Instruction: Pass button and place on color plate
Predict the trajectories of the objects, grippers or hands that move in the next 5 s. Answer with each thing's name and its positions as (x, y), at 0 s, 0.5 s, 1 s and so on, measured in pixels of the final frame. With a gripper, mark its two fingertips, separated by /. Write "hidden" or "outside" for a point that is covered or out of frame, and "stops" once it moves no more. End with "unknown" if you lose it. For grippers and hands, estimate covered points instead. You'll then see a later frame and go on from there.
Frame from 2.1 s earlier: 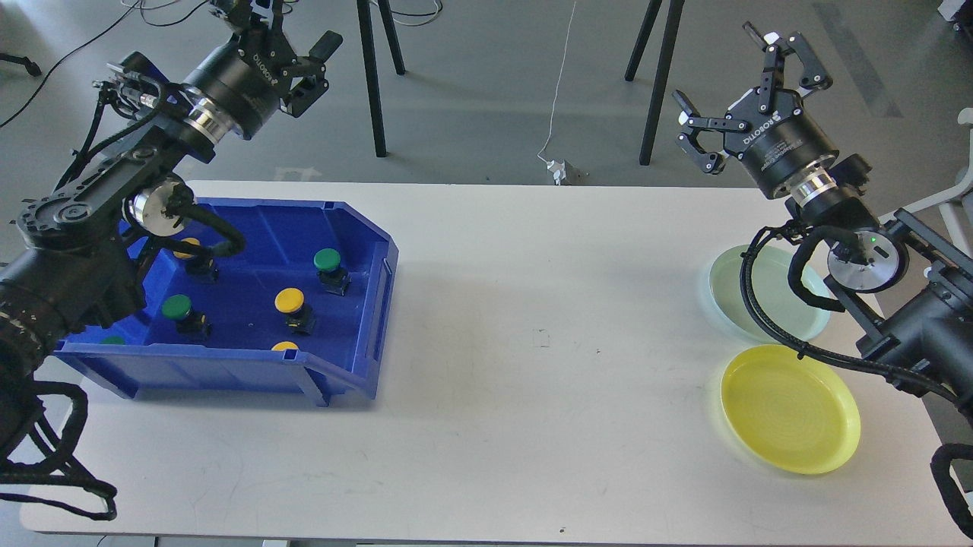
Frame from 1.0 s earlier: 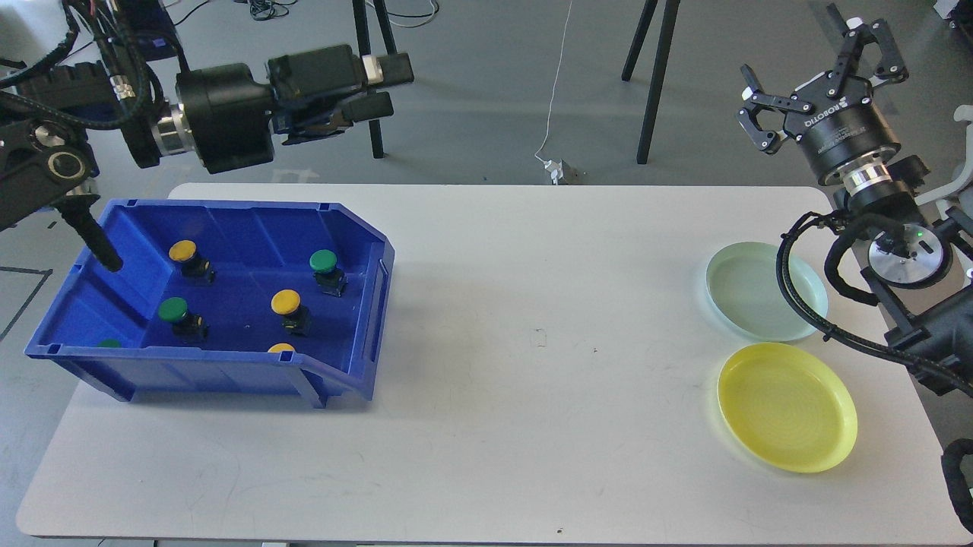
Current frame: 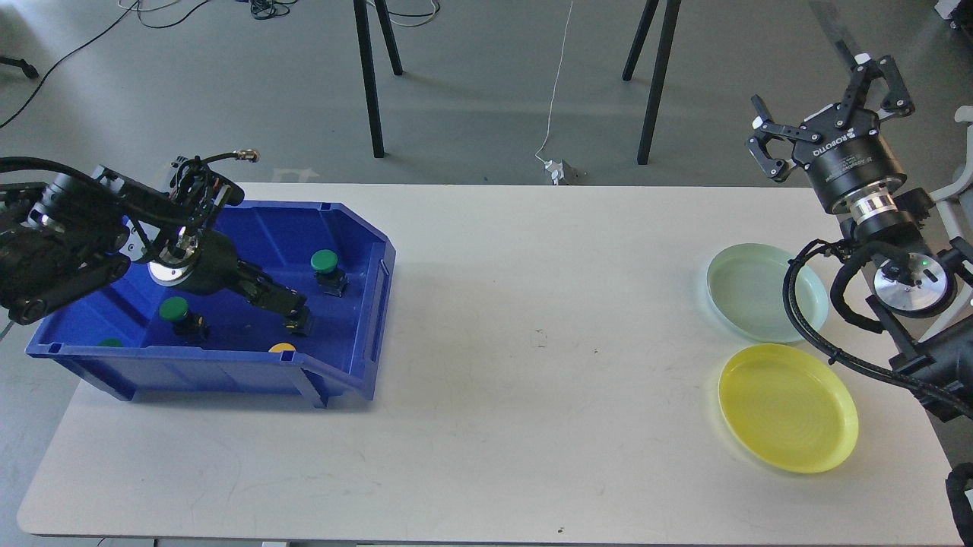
yellow push button: (292, 311) (292, 311) (292, 306) (291, 259) (412, 162) (594, 193) (602, 196) (602, 195) (602, 189) (620, 208) (717, 264)
robot's left gripper: (295, 299)/(251, 273) (313, 312)/(269, 289) (298, 308)/(291, 304) (256, 261)/(256, 261) (412, 151)/(412, 151) (586, 192)/(586, 192) (587, 193)/(587, 193) (587, 192)/(587, 192) (589, 188)/(586, 192) (578, 133)/(556, 177) (548, 77)/(535, 132)
robot's right gripper: (839, 48)/(760, 97) (860, 47)/(778, 95) (858, 58)/(778, 104) (862, 64)/(782, 109) (844, 95)/(768, 148) (743, 169)/(686, 235) (659, 169)/(611, 234) (614, 172)/(593, 198) (606, 179)/(605, 179) (628, 204)/(628, 204) (802, 378)/(802, 378)

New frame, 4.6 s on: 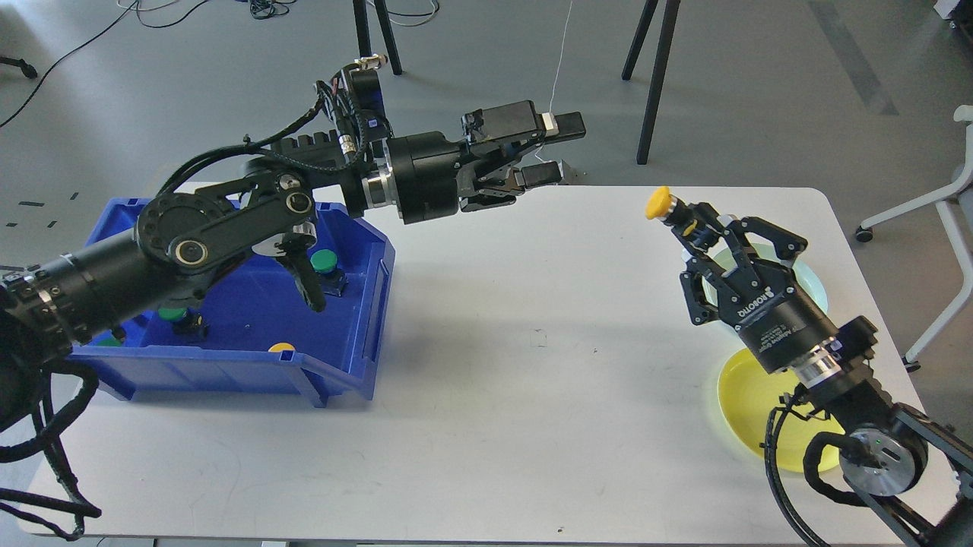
yellow push button: (683, 219) (731, 283) (780, 346) (816, 394) (816, 394) (816, 394) (816, 394) (816, 394) (816, 394) (816, 394) hidden
green push button: (182, 318) (182, 318) (182, 318) (182, 318) (182, 318) (182, 318) (184, 315) (225, 234) (355, 127) (493, 131) (506, 140)
robot's left gripper: (577, 131)/(555, 176) (470, 48)/(460, 102) (302, 188)/(255, 178) (214, 268)/(161, 248) (199, 302)/(145, 283) (187, 318)/(153, 307) (169, 314)/(169, 314) (166, 252)/(166, 252) (345, 104)/(345, 104) (482, 145)/(482, 145) (485, 145)/(485, 145)
robot's right gripper: (693, 217)/(693, 218) (815, 403)/(803, 410) (836, 366)/(771, 398) (906, 116)/(821, 162) (888, 52)/(805, 108) (894, 59)/(810, 113) (891, 77)/(809, 130) (888, 89)/(807, 141) (798, 136)/(746, 195) (623, 111)/(579, 179) (550, 101)/(513, 168)

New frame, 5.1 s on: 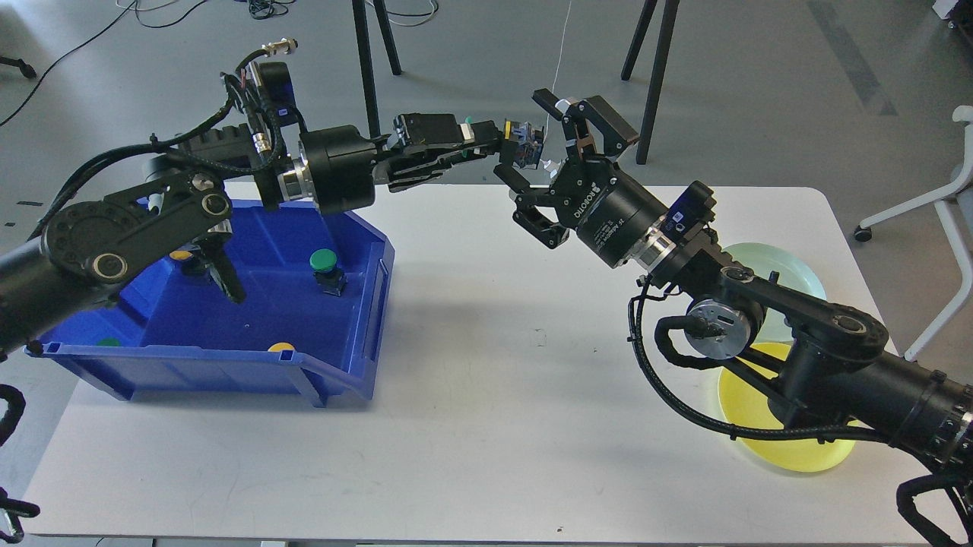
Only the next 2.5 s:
green push button: (506, 140) (504, 138) (541, 126) (722, 207) (808, 285) (795, 295)
robot's left gripper: (486, 145)/(486, 145) (486, 142)/(486, 142) (480, 118)/(464, 158) (477, 115)/(461, 156) (475, 114)/(460, 155) (467, 105)/(454, 151)
robot's right gripper: (532, 103)/(503, 156) (505, 123)/(505, 124) (508, 122)/(507, 122) (801, 166)/(801, 166) (822, 287)/(796, 311) (800, 223)/(755, 269)

